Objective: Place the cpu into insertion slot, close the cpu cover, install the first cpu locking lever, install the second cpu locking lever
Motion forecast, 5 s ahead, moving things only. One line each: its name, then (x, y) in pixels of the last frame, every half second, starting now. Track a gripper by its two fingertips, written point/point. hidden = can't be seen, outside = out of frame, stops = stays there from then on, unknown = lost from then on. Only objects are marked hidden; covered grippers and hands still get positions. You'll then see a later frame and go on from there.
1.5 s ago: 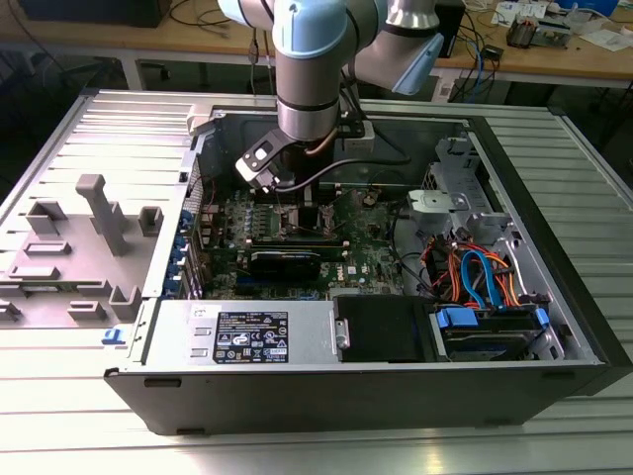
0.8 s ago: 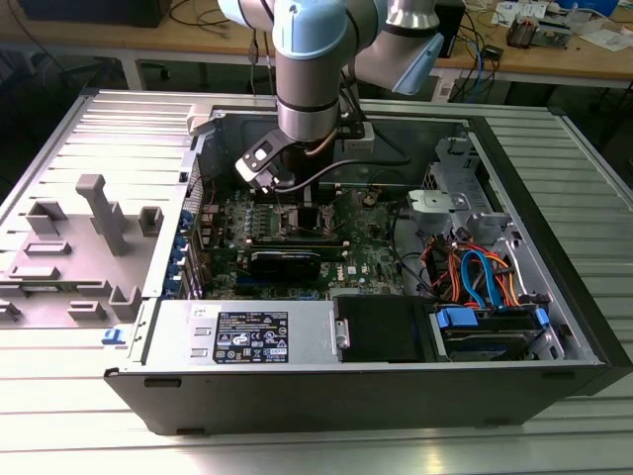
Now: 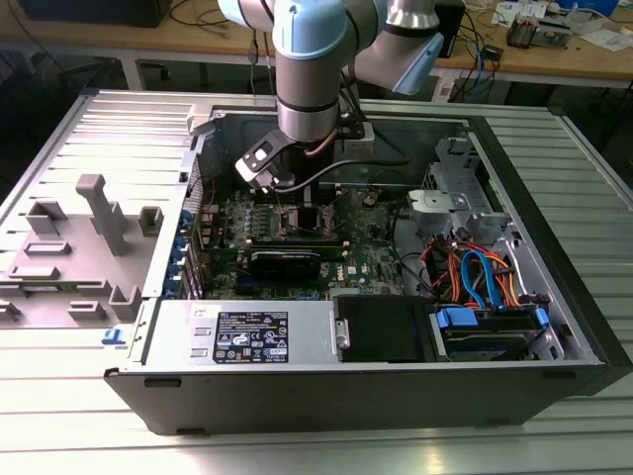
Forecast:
gripper: (306, 233)/(305, 213) (306, 233)/(305, 213) (306, 235)/(305, 212) (306, 234)/(305, 211) (306, 230)/(305, 207) (307, 225)/(306, 203) (307, 221)/(306, 207) (306, 215)/(306, 214) stops

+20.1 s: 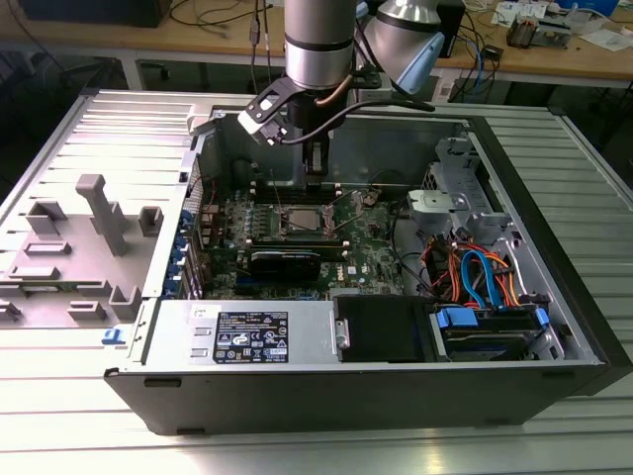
gripper: (313, 193)/(313, 193) (313, 193)/(313, 193) (314, 193)/(314, 193) (320, 193)/(320, 193) (324, 193)/(324, 193) (326, 193)/(326, 193) stops

